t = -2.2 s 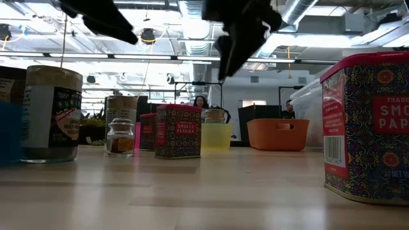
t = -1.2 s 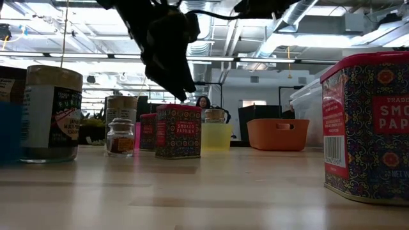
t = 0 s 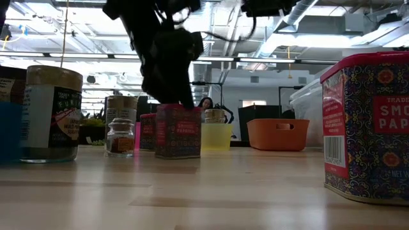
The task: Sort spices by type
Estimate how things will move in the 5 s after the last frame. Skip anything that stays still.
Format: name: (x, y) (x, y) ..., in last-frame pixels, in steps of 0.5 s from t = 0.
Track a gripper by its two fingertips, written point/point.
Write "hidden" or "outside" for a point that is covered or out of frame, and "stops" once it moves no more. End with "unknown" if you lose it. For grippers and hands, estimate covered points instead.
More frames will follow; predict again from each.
smoked paprika tin with red lid: (178, 131) (174, 132) (172, 110) (169, 88) (172, 75) (194, 75) (232, 94) (254, 115) (254, 124) (254, 132) (254, 134)
robot's left gripper: (179, 117)/(189, 110) (175, 127)/(181, 124) (187, 115)/(190, 114) (192, 70)/(189, 71) (172, 76)/(171, 76) (193, 70)/(191, 67) (233, 99)/(233, 97) (256, 119)/(258, 119) (251, 98)/(253, 97) (227, 72)/(227, 69) (201, 33)/(203, 25)
robot's right gripper: (241, 10)/(246, 16) (241, 14)/(246, 19) (241, 14)/(246, 19) (243, 20)/(247, 24) (246, 22)/(250, 25) (248, 44)/(253, 46) (252, 36)/(257, 40) (256, 43)/(261, 47) (255, 41)/(260, 45) (261, 30)/(263, 36) (238, 50)/(243, 54)

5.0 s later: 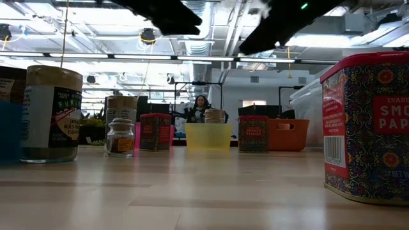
smoked paprika tin with red lid: (254, 134) (254, 134) (254, 134) (254, 134) (256, 129) (262, 109) (265, 98) (267, 113) hidden hidden hidden
robot's left gripper: (201, 33)/(203, 25) (171, 11)/outside (165, 27)/(163, 19) (162, 39)/(159, 35) (159, 44)/(158, 42) (158, 46)/(157, 45) (158, 46)/(158, 45) (158, 47)/(157, 45) (157, 49)/(155, 48) stops
robot's right gripper: (238, 50)/(243, 54) (238, 101)/(238, 100) (245, 108)/(240, 107) (250, 122)/(245, 122) (256, 128)/(253, 128) (252, 95)/(250, 97) (268, 93)/(268, 91) (271, 118)/(270, 114) (270, 123)/(269, 118) (271, 117)/(270, 112) (249, 62)/(251, 65)

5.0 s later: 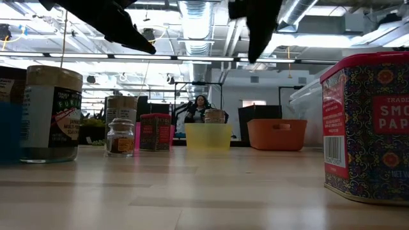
smoked paprika tin with red lid: (373, 128) (373, 128) (373, 128) (369, 130) (354, 131) (321, 132) (288, 133) (274, 126) (273, 113) (270, 95) (269, 99)
robot's left gripper: (155, 52)/(154, 50) (153, 55)/(152, 52) (156, 47)/(155, 44) (156, 48)/(155, 45) (156, 48)/(155, 45) (155, 50)/(154, 47) (153, 52)/(151, 48) (153, 51)/(151, 46) (154, 49)/(151, 44) (156, 45)/(155, 39) (156, 46)/(154, 41)
robot's right gripper: (249, 62)/(251, 65) (279, 12)/(273, 37) (344, 4)/(319, 45) (387, 43)/(335, 70) (309, 96)/(293, 84) (273, 77)/(268, 75) (276, 102)/(274, 101) (277, 121)/(275, 118) (282, 127)/(277, 124) (273, 88)/(270, 82) (271, 98)/(270, 92)

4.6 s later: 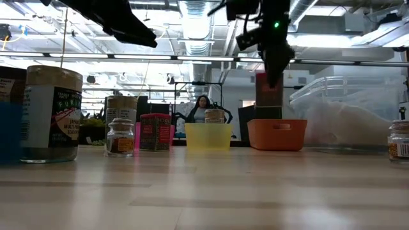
smoked paprika tin with red lid: (269, 89) (269, 102) (265, 102) (273, 113) hidden hidden hidden hidden hidden hidden hidden
smoked paprika tin with red lid: (155, 132) (155, 132) (155, 132) (155, 132) (155, 132) (155, 132) (155, 132) (155, 132) (181, 133) (197, 133) (197, 133)
robot's left gripper: (157, 45)/(155, 39) (156, 46)/(154, 41) (155, 48)/(153, 42) (154, 46)/(152, 40) (154, 46)/(152, 40) (153, 49)/(149, 44) (151, 67)/(151, 66) (159, 99)/(158, 102) (186, 110)/(188, 114) (208, 62)/(209, 60) (170, 17)/(173, 6)
robot's right gripper: (271, 88)/(269, 82) (271, 99)/(270, 95) (267, 101)/(265, 97) (273, 106)/(269, 103) (273, 120)/(270, 115) (268, 103)/(267, 98) (232, 77)/(233, 75) (237, 33)/(244, 36) (254, 31)/(260, 35) (255, 36)/(260, 42) (212, 69)/(224, 71)

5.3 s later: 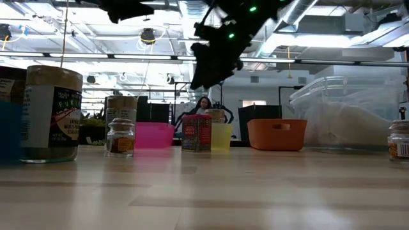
smoked paprika tin with red lid: (197, 133) (197, 133) (194, 133) (208, 118) (258, 73) (257, 88) (264, 93) (280, 97) (288, 104) (283, 109) (283, 113)
robot's left gripper: (155, 10)/outside (144, 15)/(143, 4) (143, 15)/(143, 5) (143, 16)/(142, 6) (143, 19)/(143, 8) (143, 19)/(142, 9) (140, 29)/(139, 19) stops
robot's right gripper: (193, 88)/(205, 88) (187, 111)/(200, 110) (186, 126)/(199, 125) (205, 114)/(212, 113) (252, 72)/(261, 69) (252, 89)/(261, 85) (253, 96)/(264, 92) (275, 95)/(288, 89) (283, 105)/(295, 98) (274, 108)/(287, 103) (270, 113)/(285, 108)

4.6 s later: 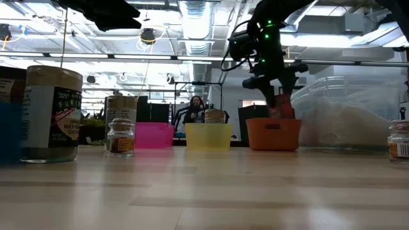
smoked paprika tin with red lid: (282, 110) (284, 113) (286, 116) (288, 119) stops
robot's left gripper: (141, 25)/(140, 16) (141, 27)/(139, 18) (140, 28)/(139, 18) (140, 29)/(138, 20) (141, 25)/(139, 17) (145, 12)/(143, 4) (146, 5)/outside (145, 9)/(142, 4) (145, 10)/(142, 5) (144, 13)/(141, 9) (144, 14)/(141, 9)
robot's right gripper: (273, 108)/(286, 103) (267, 114)/(282, 109) (272, 116)/(289, 111) (280, 114)/(288, 112) (285, 107)/(291, 105) (271, 103)/(292, 100) (270, 108)/(290, 102) (269, 111)/(288, 102) (271, 110)/(289, 101) (273, 114)/(292, 104) (274, 121)/(292, 111)

